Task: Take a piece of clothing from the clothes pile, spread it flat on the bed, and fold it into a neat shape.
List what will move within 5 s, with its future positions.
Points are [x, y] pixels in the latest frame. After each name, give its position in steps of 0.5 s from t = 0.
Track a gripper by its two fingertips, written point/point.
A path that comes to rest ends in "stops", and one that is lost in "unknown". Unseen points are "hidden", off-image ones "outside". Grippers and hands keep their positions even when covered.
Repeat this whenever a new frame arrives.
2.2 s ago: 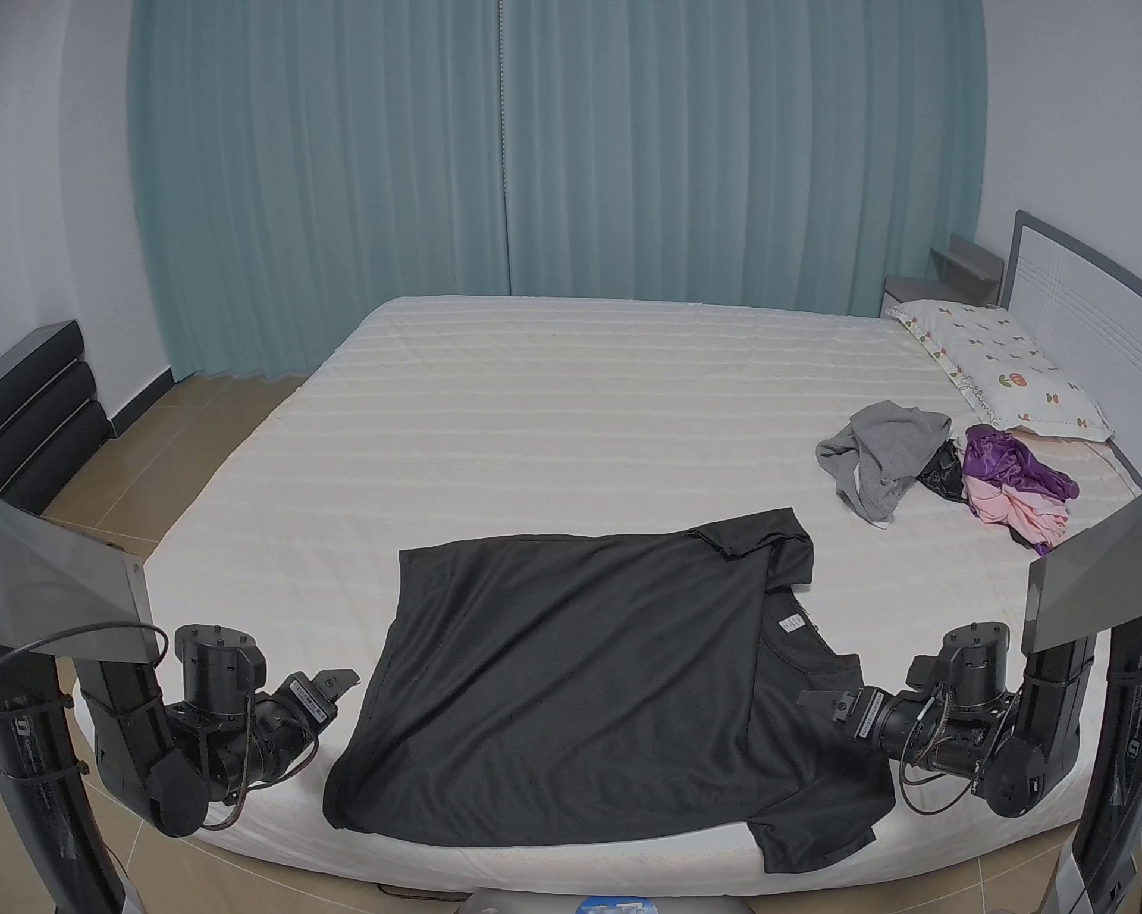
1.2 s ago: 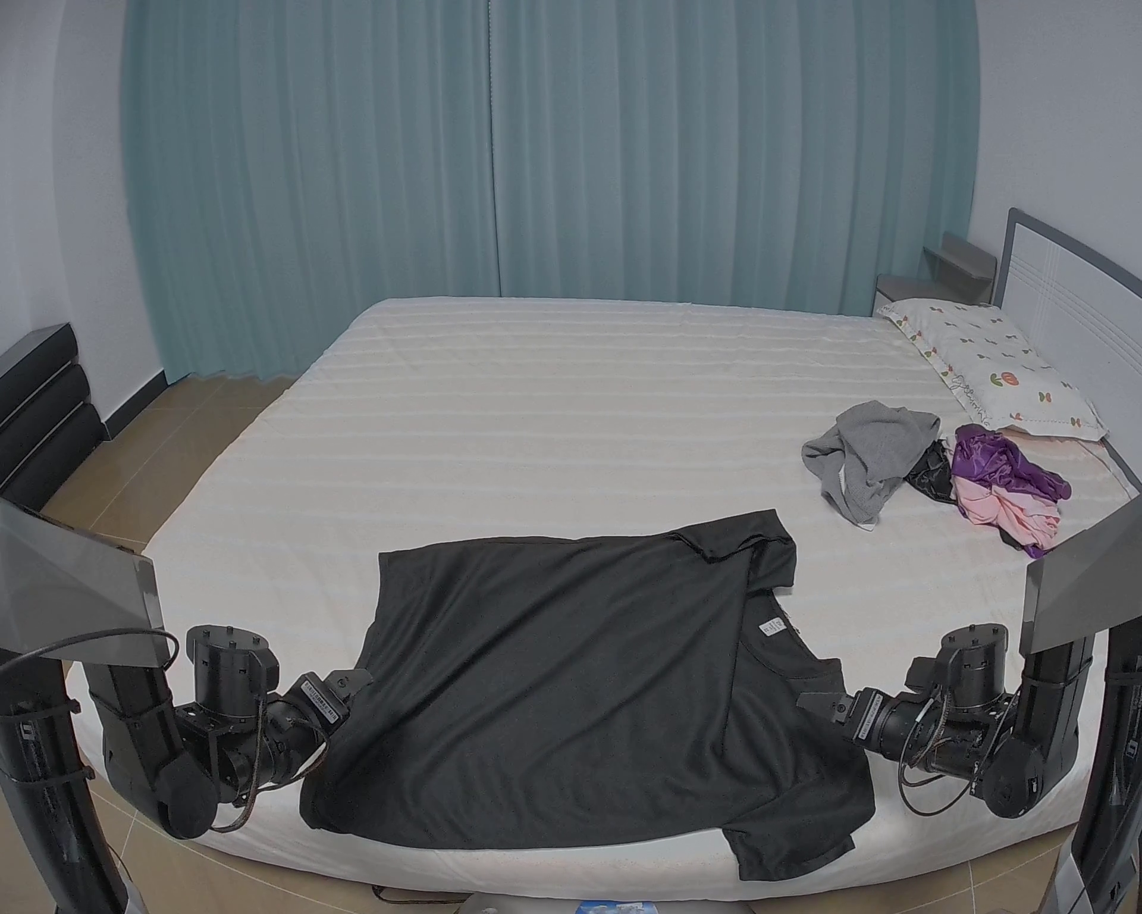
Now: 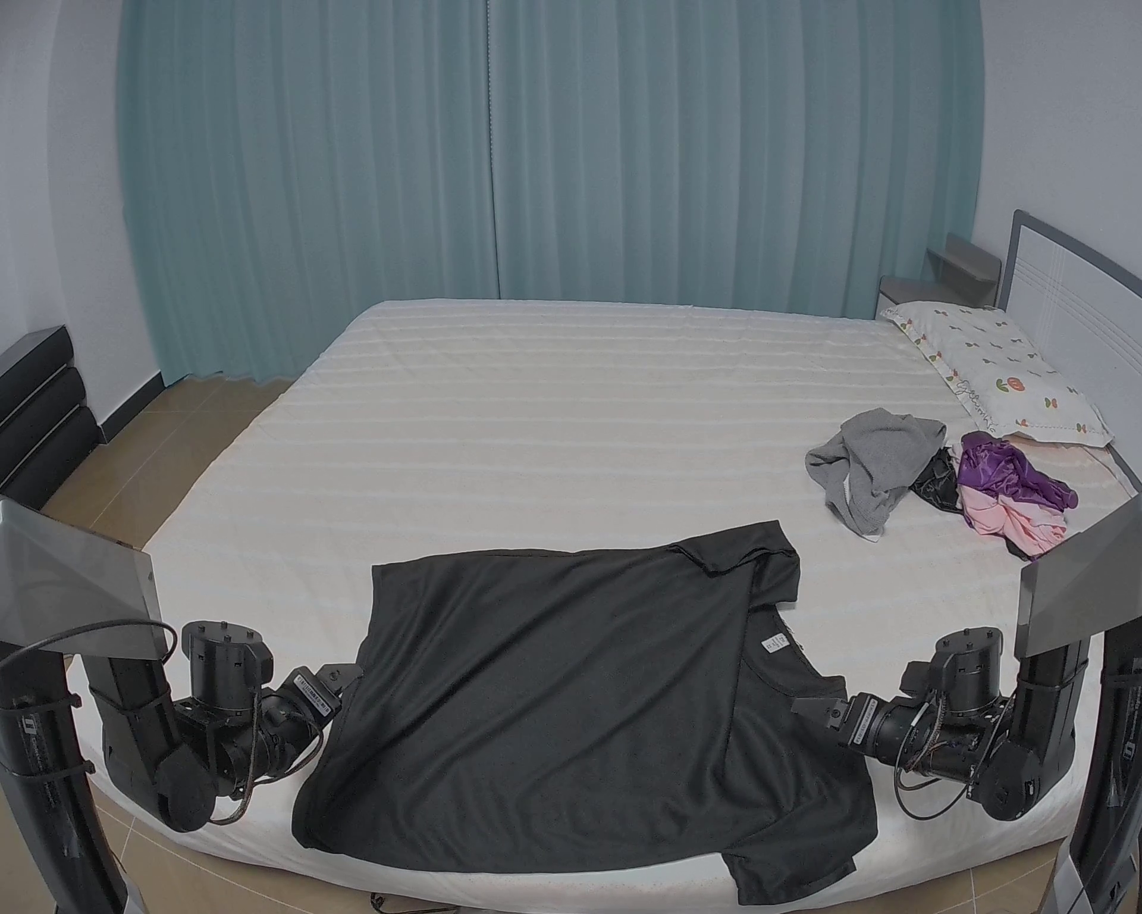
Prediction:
black t-shirt: [589, 710] [589, 710] [589, 710] [589, 710] [589, 710] [582, 703] [580, 703] [579, 701] [570, 694] stops
robot's left gripper: [308, 727]/[356, 673] [310, 695]/[357, 639] [323, 598]/[368, 546] [361, 565]/[408, 523] [386, 568]/[405, 552] [357, 520]/[360, 517] [358, 526]/[361, 523] [350, 522]/[353, 519] [327, 497]/[330, 494] [323, 503]/[326, 500] [319, 503]/[322, 500]
robot's right gripper: [797, 705]/[851, 728] [795, 701]/[847, 728] [792, 701]/[842, 729] [783, 711]/[835, 739] [781, 714]/[833, 742] [782, 694]/[832, 724] [763, 643]/[813, 675] [753, 556]/[802, 593] [740, 542]/[789, 574] [723, 548]/[764, 567] [760, 511]/[763, 513]

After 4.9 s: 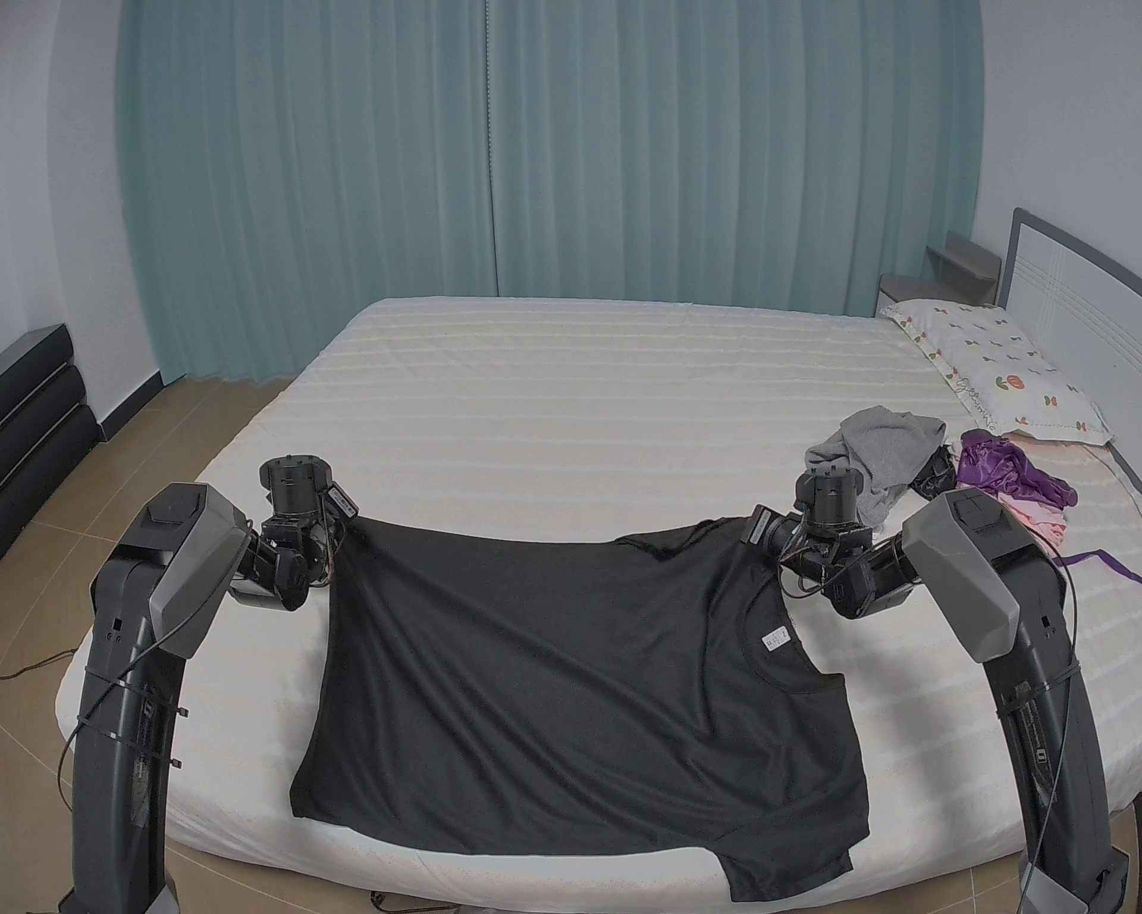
black t-shirt: [569, 693] [575, 665] [575, 677] [576, 684] [576, 684] [576, 684] [576, 684] [576, 662] [575, 637] [574, 629] [573, 620]
robot's left gripper: [321, 509]/[325, 506] [321, 500]/[324, 497] [332, 516]/[336, 513] [312, 544]/[356, 504] [297, 579]/[343, 536] [287, 680]/[332, 628] [290, 726]/[335, 670] [290, 727]/[335, 670] [289, 727]/[334, 670] [290, 728]/[335, 672] [306, 734]/[356, 682]
robot's right gripper: [753, 526]/[757, 528] [784, 484]/[787, 486] [780, 516]/[783, 517] [760, 519]/[809, 548] [780, 549]/[827, 583] [792, 619]/[841, 657] [809, 653]/[848, 700] [809, 658]/[849, 706] [808, 661]/[848, 709] stops

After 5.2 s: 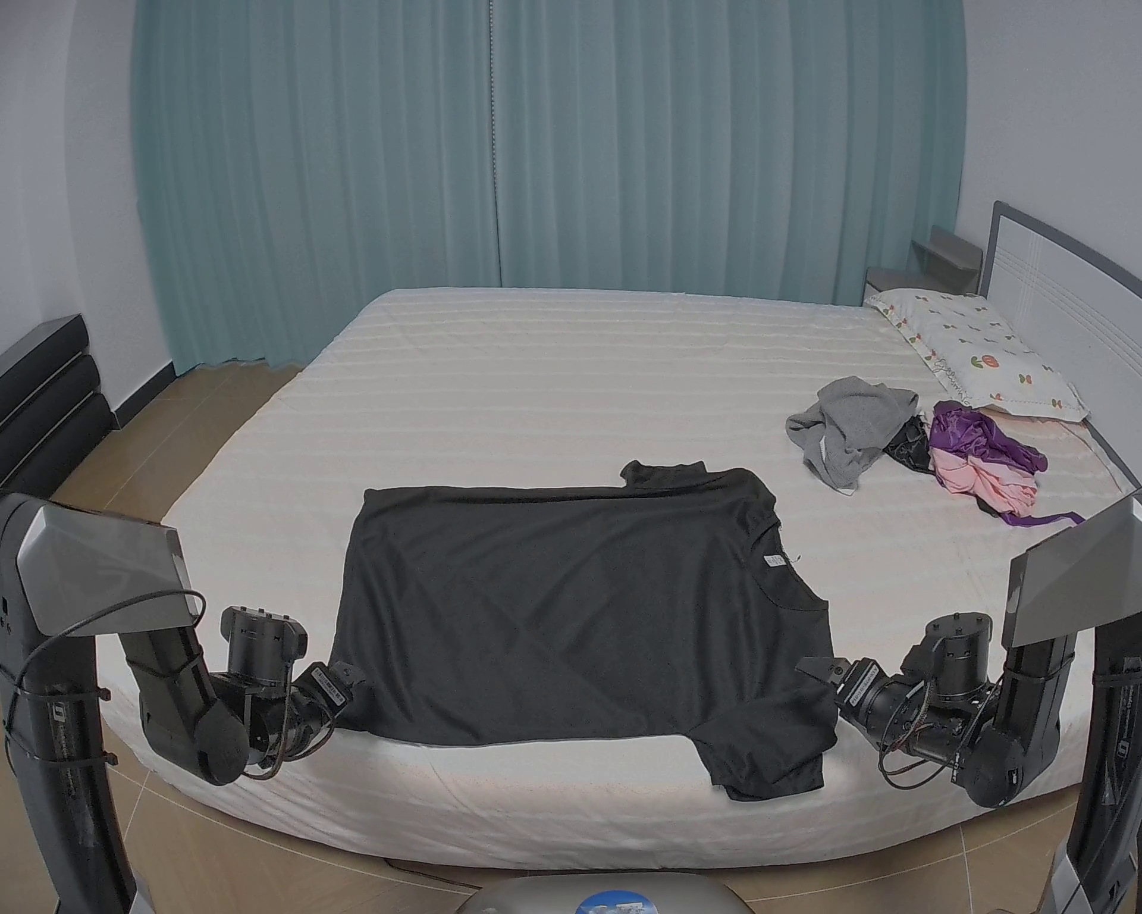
robot's left gripper: [305, 727]/[357, 677] [314, 718]/[317, 715] [297, 719]/[301, 716] [299, 719]/[302, 717] [299, 719]/[302, 716] [302, 718]/[305, 716] [303, 720]/[306, 717] [305, 720]/[308, 718] [305, 720]/[308, 718] [304, 723]/[307, 721] [299, 745]/[302, 743]
robot's right gripper: [802, 666]/[843, 712] [805, 686]/[852, 723] [795, 700]/[846, 731] [785, 685]/[837, 718] [811, 660]/[814, 662] [807, 620]/[810, 622] [778, 619]/[831, 648] [775, 691]/[832, 706] [759, 718]/[814, 728] [806, 738]/[809, 739] [832, 799]/[835, 799]

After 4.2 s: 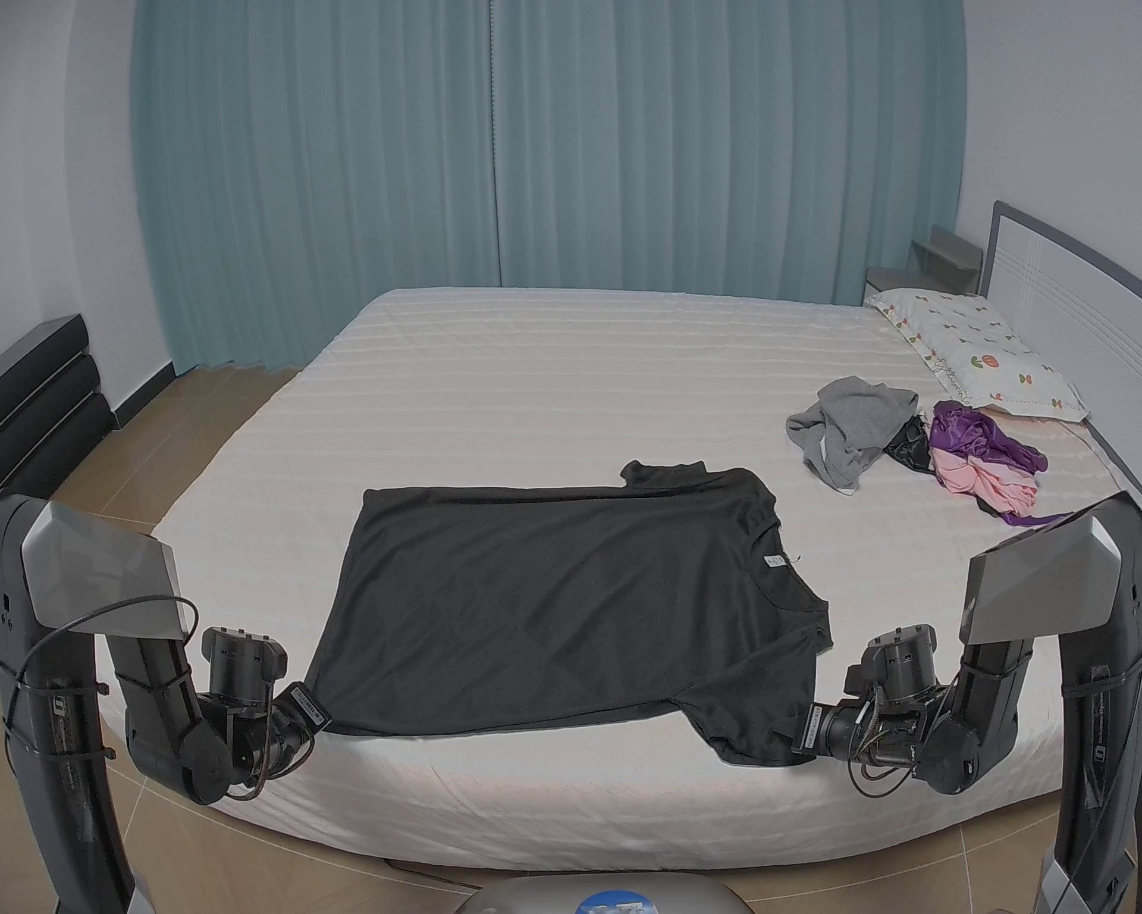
black t-shirt: [569, 609] [573, 618] [578, 627] [582, 636] [582, 636] [582, 636] [583, 637] [583, 637] [583, 637] [594, 639] [603, 650]
robot's left gripper: [305, 721]/[308, 718] [303, 726]/[306, 724] [298, 748]/[302, 746] [304, 753]/[307, 751] [304, 754]/[308, 752] [305, 755]/[308, 753] [303, 752]/[306, 750] [275, 755]/[334, 718] [268, 720]/[320, 674] [273, 718]/[323, 669] [282, 714]/[327, 661]
robot's right gripper: [777, 725]/[797, 728] [817, 753]/[820, 754] [828, 801]/[831, 802] [791, 777]/[848, 783] [805, 716]/[859, 732] [832, 725]/[835, 726] [846, 740]/[849, 741] [822, 719]/[870, 741] [827, 694]/[875, 725] stops

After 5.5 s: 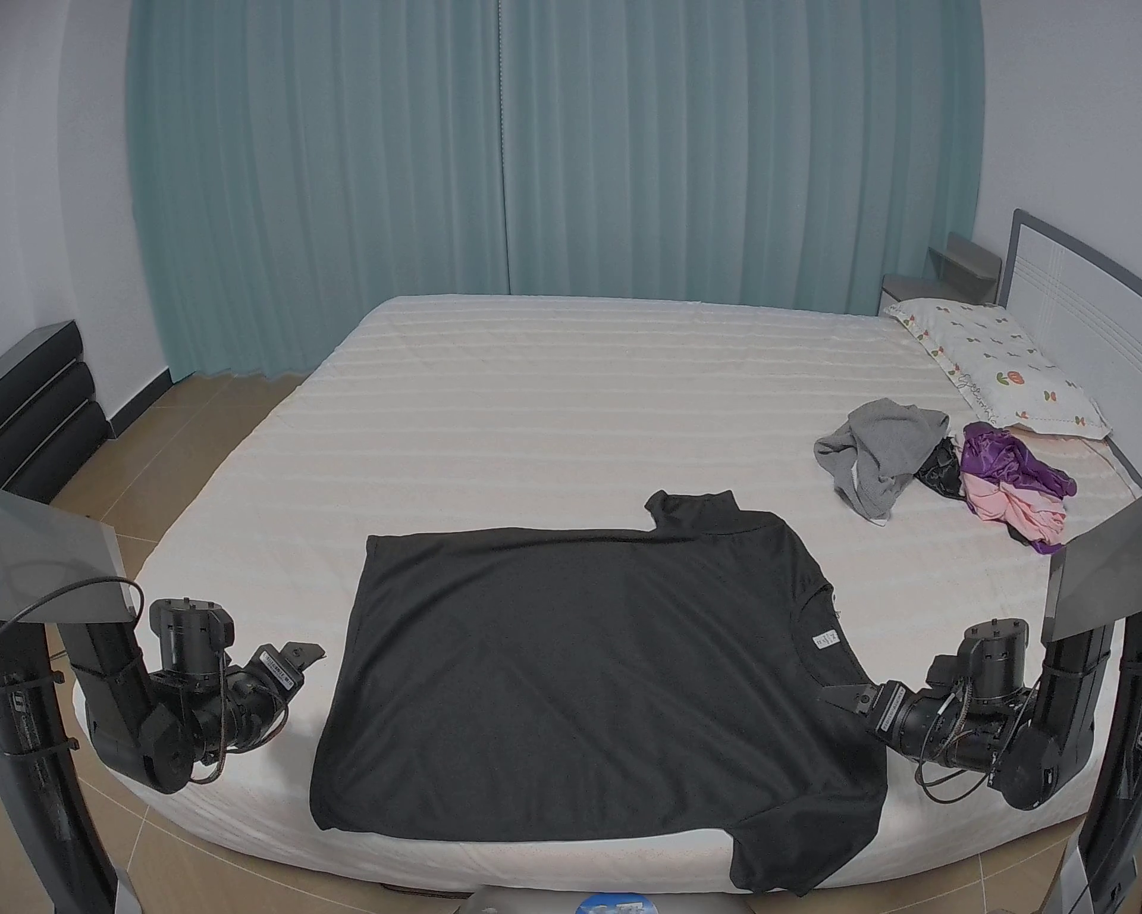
robot's left gripper: [276, 708]/[319, 654] [277, 704]/[318, 646] [276, 707]/[317, 650] [277, 705]/[318, 648] [296, 641]/[336, 584] [335, 570]/[379, 525] [350, 577]/[396, 537] [369, 554]/[371, 552] [357, 530]/[359, 527] stops
robot's right gripper: [824, 695]/[871, 727] [823, 695]/[870, 727] [822, 695]/[869, 727] [821, 693]/[868, 727] [821, 693]/[867, 727] [819, 697]/[865, 731] [816, 700]/[863, 733] [807, 666]/[853, 701] [785, 566]/[832, 605] [766, 524]/[815, 557] [757, 527]/[807, 554]

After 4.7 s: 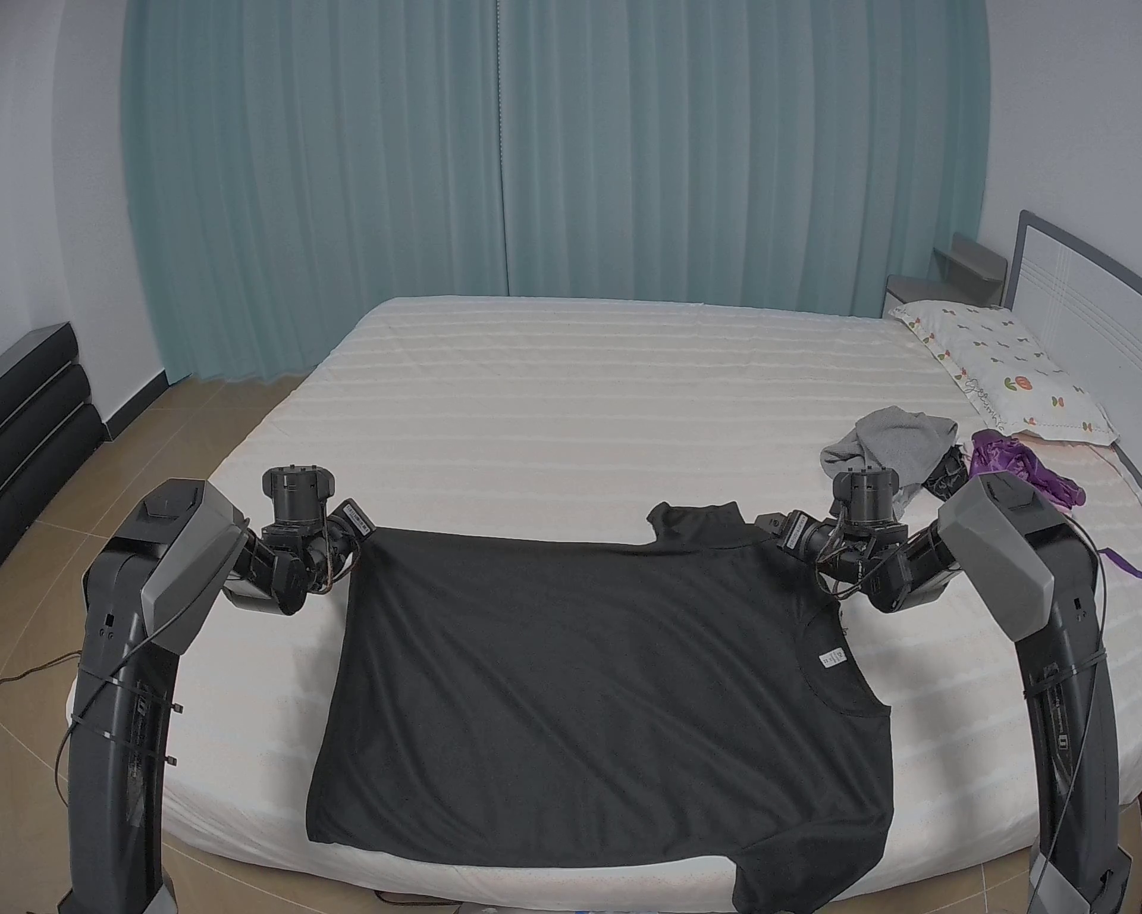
black t-shirt: [603, 702] [603, 702] [603, 691] [605, 674] [608, 675] [608, 680] [608, 680] [608, 680] [608, 677] [607, 639] [607, 634]
robot's left gripper: [351, 530]/[353, 528] [350, 533]/[352, 530] [349, 524]/[351, 521] [346, 500]/[349, 497] [358, 519]/[360, 517] [344, 545]/[385, 507] [312, 570]/[358, 525] [291, 622]/[337, 569] [296, 728]/[339, 669] [302, 719]/[344, 663] [308, 731]/[350, 676]
robot's right gripper: [760, 523]/[810, 552] [759, 534]/[797, 555] [794, 521]/[797, 523] [821, 481]/[824, 483] [812, 506]/[815, 508] [785, 499]/[831, 531] [811, 521]/[855, 561] [835, 583]/[877, 631] [840, 651]/[876, 703] [838, 666]/[874, 718] [831, 679]/[868, 729]

